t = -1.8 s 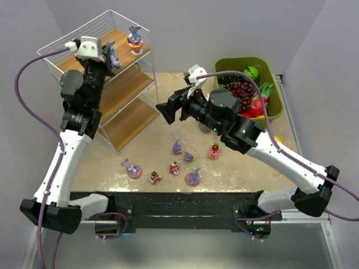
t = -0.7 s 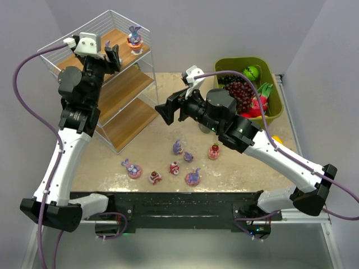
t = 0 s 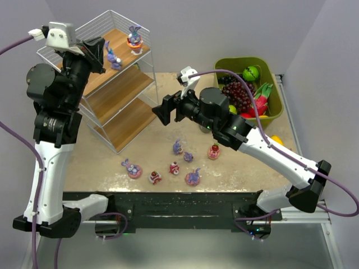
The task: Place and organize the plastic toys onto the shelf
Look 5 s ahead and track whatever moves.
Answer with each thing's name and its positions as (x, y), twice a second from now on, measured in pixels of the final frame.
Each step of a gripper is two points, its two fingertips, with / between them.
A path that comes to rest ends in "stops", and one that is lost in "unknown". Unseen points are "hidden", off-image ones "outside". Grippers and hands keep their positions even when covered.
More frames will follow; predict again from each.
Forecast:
robot's left gripper: (101, 38)/(102, 38) (124, 59)/(124, 59) (125, 64)/(125, 64) (122, 67)/(122, 67) (116, 67)/(116, 67) (125, 70)/(125, 70) (124, 87)/(142, 97) (130, 117)/(147, 122) (161, 135)/(176, 139) (166, 141)/(178, 144) (172, 142)/(179, 144)
robot's right gripper: (153, 108)/(169, 97) (155, 108)/(171, 97) (156, 106)/(172, 96) (156, 105)/(173, 95) (157, 105)/(173, 95) (157, 106)/(173, 96) (165, 115)/(182, 108) (178, 142)/(197, 137) (195, 141)/(215, 142) (209, 134)/(228, 137) (211, 134)/(231, 138)

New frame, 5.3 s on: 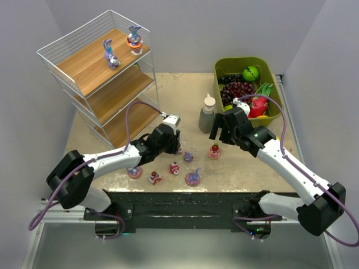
purple bunny figure with small cake: (178, 148) (177, 138) (172, 123) (139, 105) (105, 86) (85, 73) (88, 69) (91, 65) (91, 61) (90, 61) (92, 71)
purple and red bunny figure: (188, 157) (201, 162) (212, 169) stops
robot's left gripper: (173, 143)/(179, 145) (172, 144)/(172, 144) (166, 117)/(167, 117) (147, 86)/(147, 86) (99, 75)/(99, 75) (76, 69)/(76, 69) (90, 47)/(91, 47) (77, 48)/(77, 48) (79, 55)/(80, 55) (80, 57)/(81, 57) (80, 67)/(80, 67)
robot's right gripper: (212, 134)/(231, 138) (212, 133)/(232, 138) (209, 130)/(228, 133) (203, 124)/(222, 127) (192, 116)/(209, 116) (177, 100)/(192, 96) (177, 100)/(192, 95) (177, 101)/(192, 97) (177, 102)/(192, 97) (177, 99)/(192, 94) (147, 81)/(159, 71)

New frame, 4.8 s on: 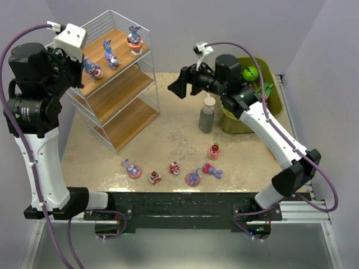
purple bunny figure with small cake: (93, 69) (90, 73) (94, 73) stops
robot's left gripper: (81, 64)/(82, 64) (80, 69)/(80, 69) (83, 68)/(83, 68) (83, 72)/(83, 72) (83, 72)/(83, 72) (84, 72)/(84, 72) (84, 71)/(84, 71) (83, 71)/(84, 71) (81, 70)/(86, 72) (82, 69)/(86, 70) (83, 66)/(88, 68)
robot's right gripper: (168, 87)/(181, 79) (133, 72)/(144, 62) (113, 75)/(124, 64) (103, 77)/(110, 68) (94, 88)/(103, 77) (93, 85)/(103, 74) (94, 83)/(100, 77) (94, 83)/(98, 78) stops

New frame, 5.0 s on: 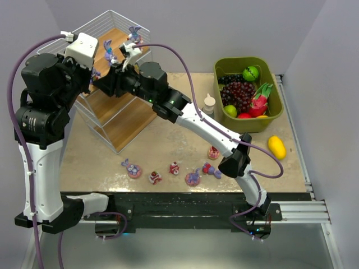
robot's left gripper: (83, 66)/(88, 68) (84, 66)/(87, 67) (84, 66)/(86, 66) (85, 63)/(87, 64) (83, 63)/(85, 64) (84, 66)/(86, 67) (82, 66)/(84, 67) (80, 66)/(86, 68) (73, 61)/(95, 70) (60, 58)/(94, 70) (102, 60)/(126, 86)
robot's right gripper: (94, 83)/(99, 80) (95, 84)/(100, 82) (95, 84)/(100, 82) (91, 84)/(102, 80) (93, 86)/(107, 81) (100, 84)/(115, 78) (104, 87)/(120, 80) (107, 88)/(122, 82) (110, 86)/(125, 80) (125, 87)/(143, 82) (174, 132)/(192, 125)

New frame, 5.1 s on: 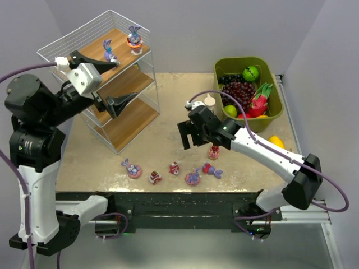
purple bunny on pink donut: (193, 178) (193, 178) (193, 178) (193, 178) (193, 177) (189, 165) (167, 117) (149, 90) (144, 83) (140, 82) (140, 81)
robot's left gripper: (116, 64)/(136, 91) (134, 64)/(148, 89) (129, 60)/(147, 77) (127, 57)/(145, 75) (122, 58)/(142, 76) (115, 56)/(137, 72) (90, 51)/(118, 60) (77, 47)/(108, 55) (77, 47)/(108, 55) stops
robot's right gripper: (184, 143)/(203, 136) (210, 154)/(226, 155) (199, 166)/(210, 163) (191, 178)/(200, 173) (191, 178)/(199, 173) (190, 165)/(194, 163) (167, 115)/(172, 114) (149, 88)/(155, 88) (145, 78)/(151, 79) (140, 80)/(146, 81) (140, 79)/(146, 79)

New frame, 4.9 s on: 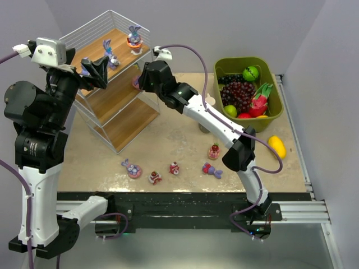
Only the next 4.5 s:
robot's right gripper: (140, 79)/(146, 80) (140, 79)/(146, 79) (139, 78)/(147, 78) (136, 77)/(149, 78) (136, 79)/(151, 80) (149, 72)/(149, 72) (147, 83)/(147, 83) (146, 83)/(146, 83) (142, 86)/(142, 86) (144, 92)/(146, 92)

